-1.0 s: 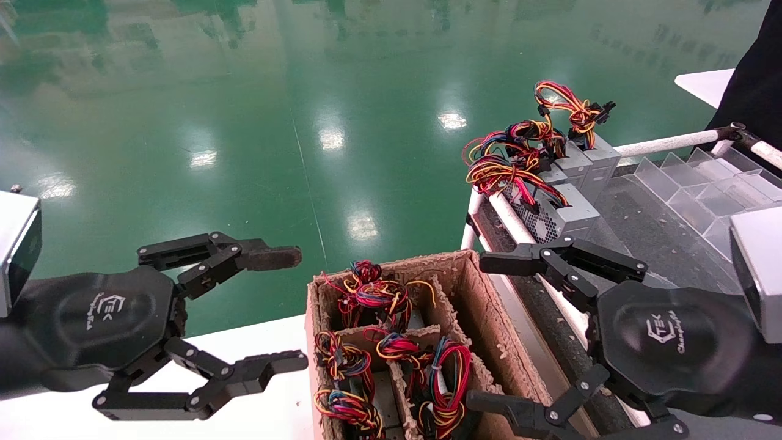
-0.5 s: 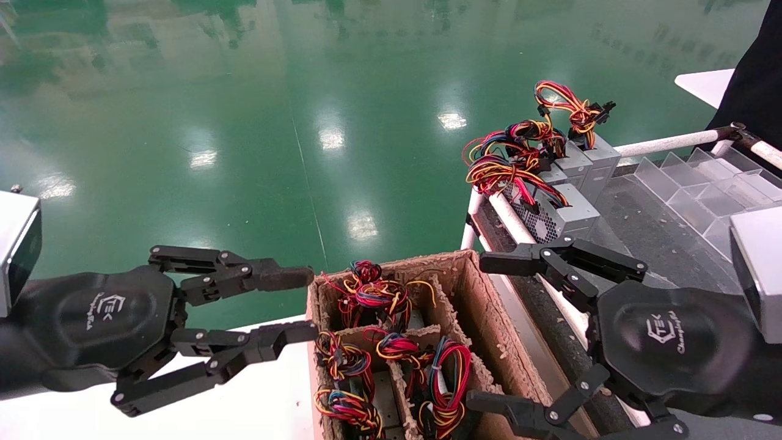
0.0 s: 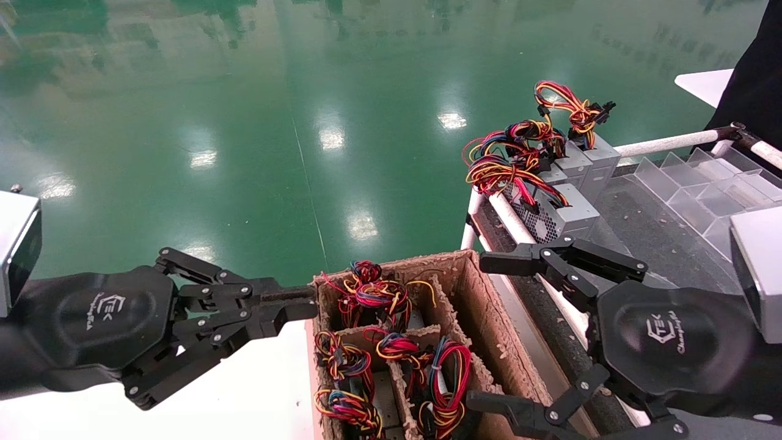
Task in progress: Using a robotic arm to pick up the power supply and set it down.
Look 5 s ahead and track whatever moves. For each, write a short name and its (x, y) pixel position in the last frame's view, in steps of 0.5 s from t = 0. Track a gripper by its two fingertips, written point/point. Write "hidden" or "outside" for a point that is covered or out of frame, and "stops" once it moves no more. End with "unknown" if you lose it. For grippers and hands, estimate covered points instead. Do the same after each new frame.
grey power supply with coloured cables: (448, 398) (448, 398) (448, 398) (448, 398) (448, 398) (448, 398) (448, 398) (461, 393) (467, 364) (493, 273) (547, 194)
robot's left gripper: (317, 313)/(317, 289) (318, 305)/(317, 297) (317, 316)/(316, 286) (308, 345)/(307, 263) (297, 366)/(296, 249) (293, 371)/(293, 247) stops
robot's right gripper: (472, 396)/(479, 288) (477, 383)/(488, 288) (478, 365)/(489, 293) (470, 373)/(471, 308) (458, 379)/(456, 320) (445, 369)/(444, 325) (442, 359)/(442, 339) (445, 335)/(445, 329) (444, 282)/(445, 276) (496, 143)/(499, 136) (631, 74)/(635, 68)

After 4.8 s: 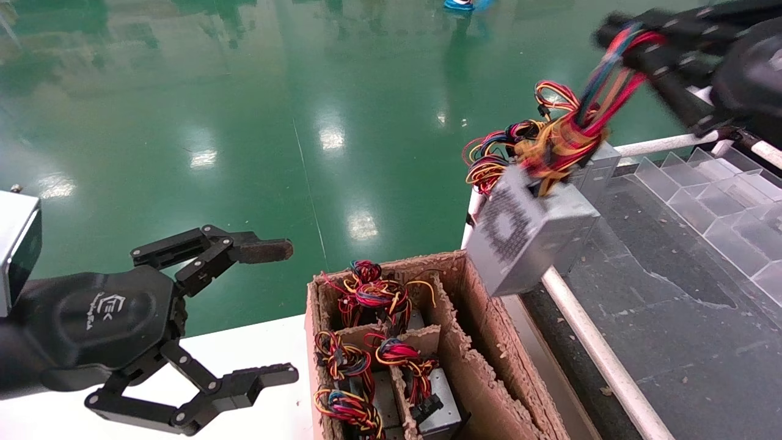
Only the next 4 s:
grey power supply with coloured cables: (536, 194) (562, 194) (587, 193) (606, 194) (601, 197) stops
robot's right gripper: (575, 80)/(579, 74) (690, 94)/(694, 89) (670, 111)/(674, 107) (623, 101)/(626, 97) (610, 110)/(613, 107) (621, 127)/(627, 119) (633, 104)/(656, 81) (601, 118)/(636, 78) (554, 172)/(586, 119)

